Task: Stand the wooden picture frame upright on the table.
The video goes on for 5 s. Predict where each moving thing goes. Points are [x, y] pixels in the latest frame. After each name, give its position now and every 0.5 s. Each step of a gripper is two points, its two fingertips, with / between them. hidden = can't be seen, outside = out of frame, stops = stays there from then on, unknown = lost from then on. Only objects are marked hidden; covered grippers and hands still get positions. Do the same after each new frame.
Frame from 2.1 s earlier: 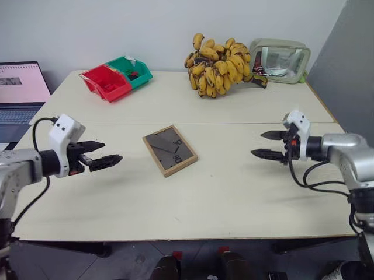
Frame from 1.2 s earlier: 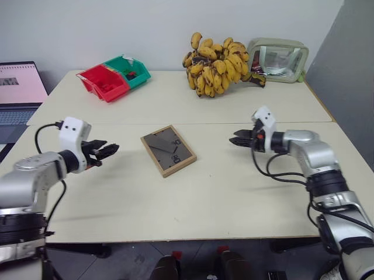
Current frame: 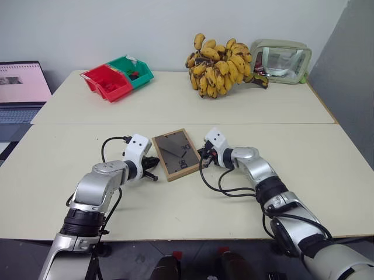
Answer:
wooden picture frame: [177, 155] [191, 166] [197, 170] [199, 172] [200, 172] [199, 172] [195, 174] [195, 174] [194, 173] [191, 168] [196, 163]
left gripper: [159, 159]/[160, 160] [170, 169]/[171, 170] [175, 169]/[176, 170] [177, 163]/[178, 165] [180, 163]/[180, 165] [178, 166]/[178, 168] [171, 171]/[172, 173] [162, 179]/[163, 178] [178, 187]/[182, 184] [195, 187]/[199, 184] [197, 181]/[200, 178]
right gripper: [198, 150]/[197, 151] [212, 163]/[211, 164] [219, 166]/[219, 168] [222, 167]/[222, 169] [218, 171]/[217, 173] [222, 177]/[221, 179] [223, 174]/[223, 176] [225, 169]/[224, 171] [214, 173]/[213, 175] [212, 174]/[210, 176] [221, 172]/[220, 174]

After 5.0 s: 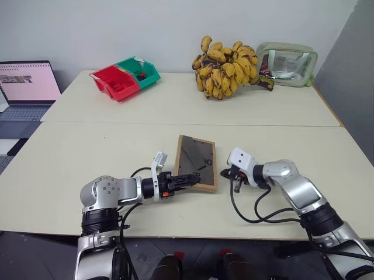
wooden picture frame: [196, 163] [196, 132] [201, 129] [203, 131] [202, 132] [196, 142] [196, 153] [198, 154] [200, 154] [207, 142] [195, 107]
left gripper: [197, 181]/[200, 178] [198, 159]/[202, 157] [198, 160]/[202, 158] [199, 163]/[203, 160] [199, 164]/[203, 162] [193, 170]/[197, 169] [191, 177]/[196, 176] [195, 177]/[199, 175] [190, 172]/[195, 169] [167, 150]/[173, 147] [143, 149]/[166, 164]
right gripper: [221, 172]/[220, 174] [236, 115]/[231, 123] [212, 105]/[204, 121] [195, 121]/[192, 139] [237, 123]/[231, 139] [241, 121]/[235, 142] [229, 120]/[224, 142] [214, 130]/[215, 145] [214, 135]/[217, 144] [221, 131]/[221, 141] [205, 123]/[199, 127]

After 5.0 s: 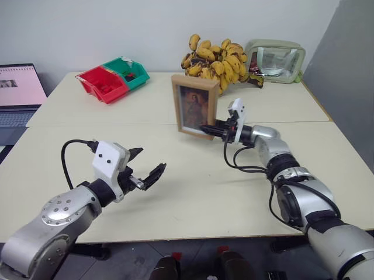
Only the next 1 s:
wooden picture frame: [195, 107] [190, 122] [193, 131]
right gripper: [205, 123]/[199, 127] [210, 139]/[203, 148] [224, 151]/[216, 164]

